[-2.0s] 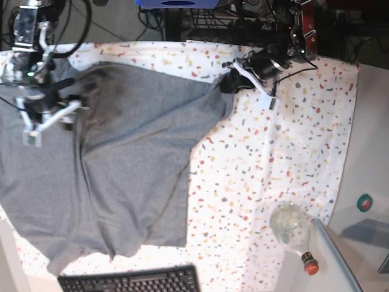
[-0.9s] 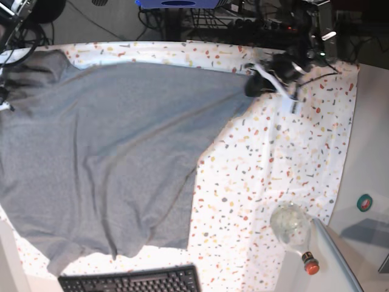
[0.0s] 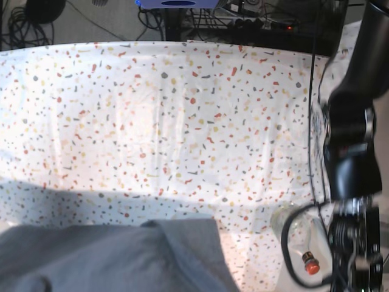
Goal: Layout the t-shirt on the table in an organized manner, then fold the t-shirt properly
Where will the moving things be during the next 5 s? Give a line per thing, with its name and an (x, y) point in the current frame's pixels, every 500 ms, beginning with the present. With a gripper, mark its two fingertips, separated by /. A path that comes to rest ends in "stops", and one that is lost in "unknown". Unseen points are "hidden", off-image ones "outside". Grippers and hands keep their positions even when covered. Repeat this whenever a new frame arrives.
grey t-shirt: (115, 268) (115, 282) (125, 182) (127, 177) (128, 174) (128, 174) (128, 173) (129, 165) (129, 160) stops
robot's left gripper: outside outside (259, 144)/(258, 144) (262, 123)/(262, 123) (264, 123)/(263, 123) (264, 124)/(263, 124) (264, 119)/(263, 119) (264, 112)/(263, 112) (264, 101)/(263, 101) stops
robot's right gripper: outside outside (0, 150)/outside (3, 136)/(2, 136) outside (20, 94)/(4, 87) (31, 92)/(27, 91) (15, 62)/(14, 62) (23, 51)/(22, 51) (23, 89)/(9, 83) (24, 88)/(10, 81)

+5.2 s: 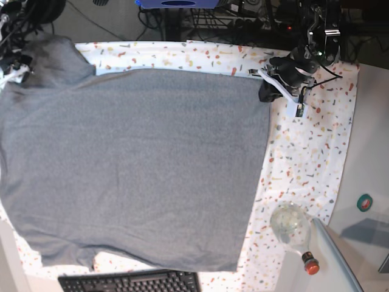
robot's left gripper: (264, 101)/(263, 101) (272, 101)/(272, 101) (271, 101)/(270, 101) (270, 101)/(269, 101) (271, 101)/(270, 101) (271, 101)/(270, 101) (271, 101)/(270, 101) (271, 96)/(270, 96) stops
robot's right gripper: (22, 83)/(8, 77) (18, 89)/(4, 82) (38, 79)/(23, 73) (33, 83)/(18, 77) (32, 86)/(17, 79) stops

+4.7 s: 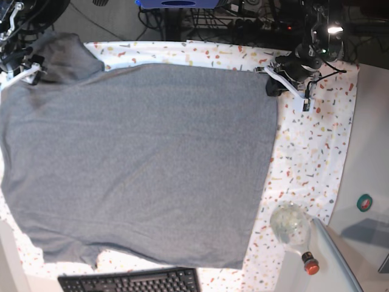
grey t-shirt: (133, 156) (133, 156) (133, 156) (133, 156) (133, 156) (133, 156) (133, 156) (134, 154) (136, 146) (134, 155) (133, 169)
robot's left gripper: (271, 95)/(270, 95) (271, 95)/(270, 95) (271, 95)/(271, 95) (271, 95)/(271, 95) (271, 96)/(271, 96) (271, 96)/(270, 96) (271, 95)/(271, 95) (271, 99)/(271, 99) (288, 92)/(288, 92) (285, 112)/(285, 112) (270, 135)/(269, 135)
robot's right gripper: (32, 86)/(17, 80) (32, 86)/(17, 80) (32, 87)/(17, 80) (26, 88)/(11, 82) (31, 76)/(17, 69) (29, 79)/(15, 72) (29, 76)/(29, 75) (20, 68)/(20, 68) (11, 65)/(11, 65) (4, 94)/(3, 94) outside

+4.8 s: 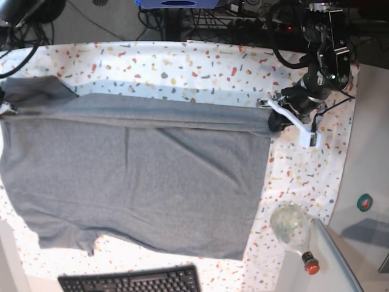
grey t-shirt: (131, 172) (135, 166) (140, 160) (136, 171) (133, 178) stops
robot's left gripper: (275, 129)/(274, 129) (273, 137)/(272, 137) (299, 103)/(298, 103) (294, 137)/(294, 138) (282, 159)/(281, 160) (278, 167)/(277, 167) (268, 172)/(267, 172) (308, 166)/(287, 177) (338, 86)/(319, 93) stops
robot's right gripper: outside (5, 138)/(4, 138) (18, 111)/(18, 111) (15, 125)/(15, 125) (13, 136)/(12, 136) (19, 143)/(18, 143) (19, 147)/(18, 146) (3, 143)/outside (39, 92)/(30, 84) (46, 95)/(37, 83) (54, 94)/(46, 82)

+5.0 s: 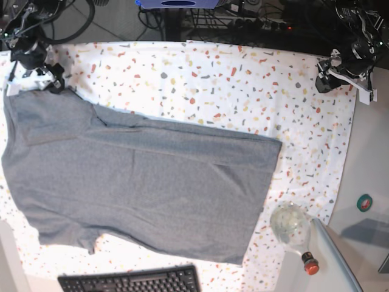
robot's left gripper: (340, 85)/(321, 91) (340, 85)/(322, 91) (340, 85)/(322, 91) (340, 85)/(322, 91) (342, 85)/(323, 92) (341, 82)/(322, 88) (341, 79)/(322, 85) (350, 93)/(329, 98) (281, 138)/(281, 138) (288, 144)/(272, 155) (279, 149)/(269, 156)
robot's right gripper: (54, 94)/(46, 82) (54, 101)/(46, 88) (54, 104)/(47, 92) (50, 100)/(50, 99) (37, 146)/(36, 145) (45, 181)/(45, 180) (47, 193)/(36, 179) (150, 154)/(132, 163) (123, 151)/(123, 151) (71, 138)/(71, 138) (68, 138)/(68, 138)

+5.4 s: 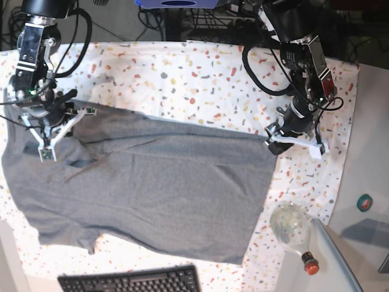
robot's left gripper: (286, 145)/(275, 153) (281, 147)/(271, 154) (281, 146)/(271, 154) (281, 149)/(270, 157) (276, 147)/(266, 155) (276, 147)/(266, 155) (277, 150)/(267, 158) (272, 159)/(272, 159) (254, 173)/(253, 174) (249, 183)/(248, 184) (248, 180)/(247, 180)
robot's right gripper: (68, 138)/(68, 138) (68, 138)/(68, 138) (68, 138)/(68, 138) (68, 138)/(68, 138) (68, 138)/(68, 138) (68, 138)/(68, 138) (71, 131)/(71, 131) (71, 134)/(71, 134) stops

